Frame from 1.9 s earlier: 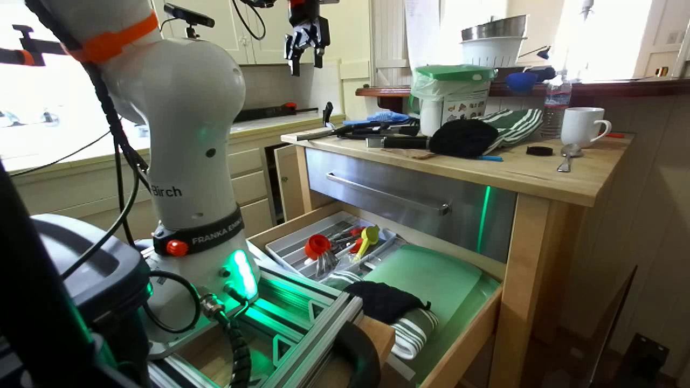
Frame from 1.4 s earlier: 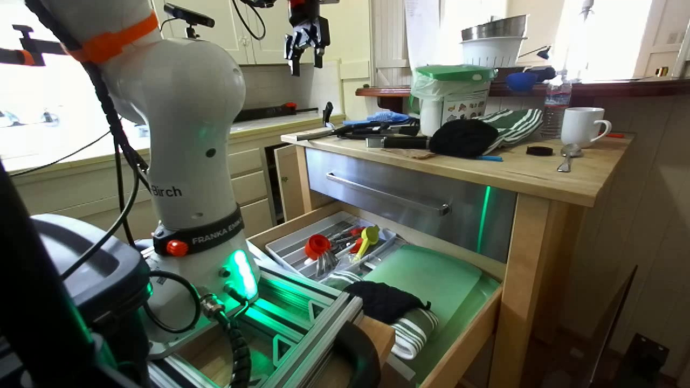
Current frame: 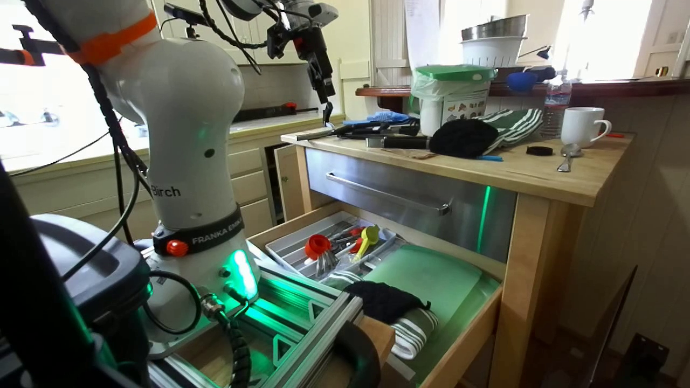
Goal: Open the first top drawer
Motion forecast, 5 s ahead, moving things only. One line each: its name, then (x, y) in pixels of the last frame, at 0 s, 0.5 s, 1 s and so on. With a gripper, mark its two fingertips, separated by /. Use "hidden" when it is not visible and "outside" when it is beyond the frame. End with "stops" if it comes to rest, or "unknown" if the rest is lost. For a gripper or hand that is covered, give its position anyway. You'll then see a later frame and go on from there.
gripper: (333, 94)/(326, 102) (337, 113)/(342, 120) (339, 118)/(347, 124) (335, 127)/(349, 128) (323, 155)/(340, 150) (316, 181)/(330, 176) (323, 169)/(339, 160) (325, 165)/(342, 152) (314, 163)/(330, 149) (324, 165)/(342, 150) (315, 189)/(335, 175)

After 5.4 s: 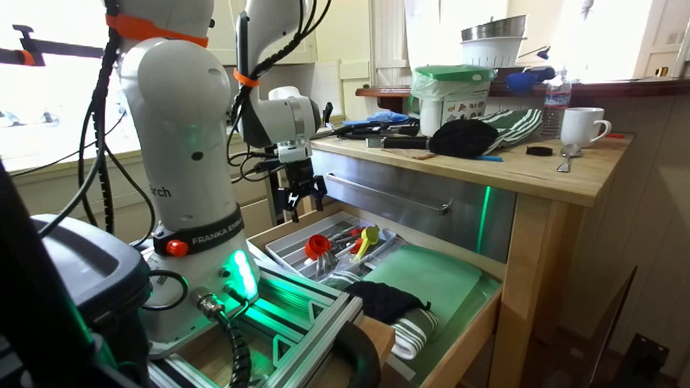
gripper: (298, 221)/(319, 210) (306, 203)/(326, 191) (316, 188)/(334, 173) (325, 186)/(341, 169) (336, 184)/(349, 168) (333, 195)/(348, 180) (338, 194)/(351, 180) (337, 190)/(348, 177) (337, 190)/(349, 177) (336, 189)/(347, 177) (327, 193)/(339, 183)

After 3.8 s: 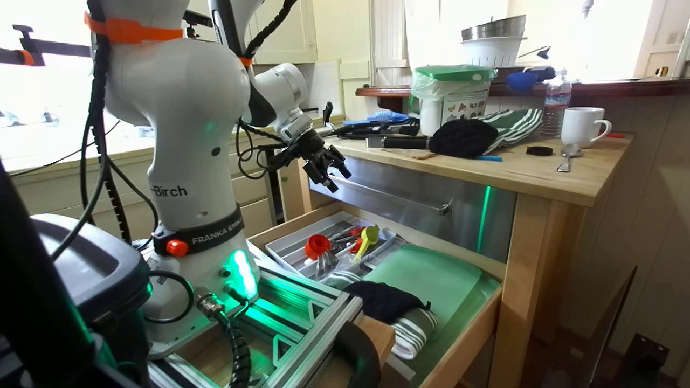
gripper: (337, 190)/(348, 177) (337, 191)/(349, 179) (331, 189)/(342, 178) (330, 198)/(343, 187) (320, 218)/(330, 206) (309, 204)/(318, 187) (309, 203)/(319, 183) (321, 206)/(330, 185) (317, 204)/(327, 184) (323, 194)/(334, 172) (334, 196)/(345, 174)

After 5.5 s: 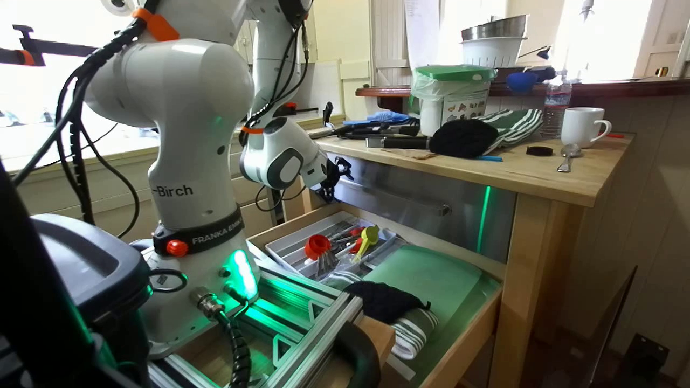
wooden drawer with stainless steel front: (408, 200) (408, 200) (405, 203) (398, 209) (390, 217) (381, 225) (379, 227) (378, 229) stops
gripper: (337, 201)/(349, 180) (341, 206)/(353, 186) (338, 208)/(350, 187) (316, 219)/(330, 198) (281, 205)/(295, 181) (280, 153)/(293, 126) (334, 108)/(349, 78) (367, 132)/(389, 110) (331, 158)/(354, 141) (317, 187)/(338, 172) (322, 210)/(338, 194)

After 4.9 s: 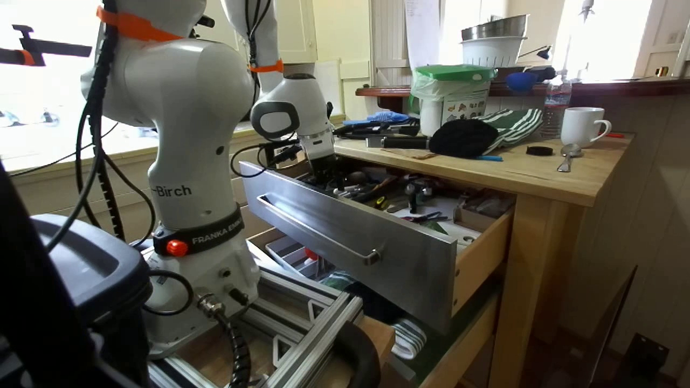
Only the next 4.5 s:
wooden drawer with stainless steel front: (375, 232) (370, 237) (366, 241) (365, 242) (364, 242) (364, 242) (364, 242) (364, 242) (357, 249) (356, 250)
gripper: (323, 207)/(339, 191) (317, 219)/(328, 204) (312, 215)/(321, 198) (328, 185)/(327, 170) (331, 159)/(322, 147) (319, 184)/(309, 171) (298, 208)/(285, 192) (294, 220)/(278, 206) (280, 226)/(263, 213) (280, 197)/(264, 183)

